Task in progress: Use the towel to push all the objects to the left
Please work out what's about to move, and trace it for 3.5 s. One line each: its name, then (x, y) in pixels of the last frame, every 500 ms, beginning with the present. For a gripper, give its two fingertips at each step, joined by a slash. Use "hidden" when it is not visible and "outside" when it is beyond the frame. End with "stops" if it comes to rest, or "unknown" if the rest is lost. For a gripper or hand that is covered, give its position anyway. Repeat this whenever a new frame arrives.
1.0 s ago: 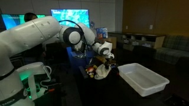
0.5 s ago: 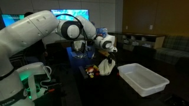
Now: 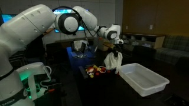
white towel: (113, 62) (126, 61) (135, 68) (137, 79) stops
gripper: (113, 57)/(112, 57) (125, 55)/(125, 54) (135, 59)/(133, 58) (139, 61)/(133, 58) (137, 58)/(130, 53) (128, 53)/(122, 48) (116, 54)/(112, 48) (123, 62)/(118, 56)

